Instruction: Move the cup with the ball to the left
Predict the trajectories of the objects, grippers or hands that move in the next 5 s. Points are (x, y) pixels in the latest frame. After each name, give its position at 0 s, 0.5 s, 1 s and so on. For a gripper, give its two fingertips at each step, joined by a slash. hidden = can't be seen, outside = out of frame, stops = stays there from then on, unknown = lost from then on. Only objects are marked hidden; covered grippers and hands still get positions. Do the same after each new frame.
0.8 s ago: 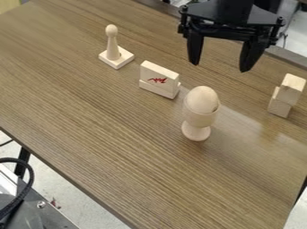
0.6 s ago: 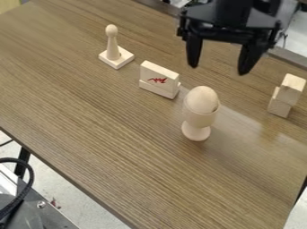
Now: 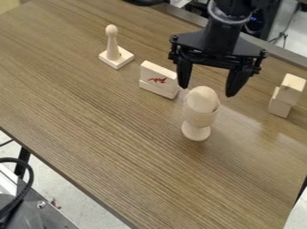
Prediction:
wooden egg cup with ball: (200, 112) (200, 112) (199, 112) (193, 112) (190, 111) (183, 102) (178, 101) (170, 91) (149, 55) (145, 22) (150, 10)
black robot gripper: (183, 88)/(229, 96) (175, 93)/(220, 100) (171, 99)/(215, 105) (170, 106)/(214, 113) (170, 113)/(212, 118) (161, 105)/(205, 108) (156, 104)/(201, 106) (147, 93)/(191, 94) (127, 59)/(169, 54) (124, 25)/(165, 19) (133, 11)/(169, 8)

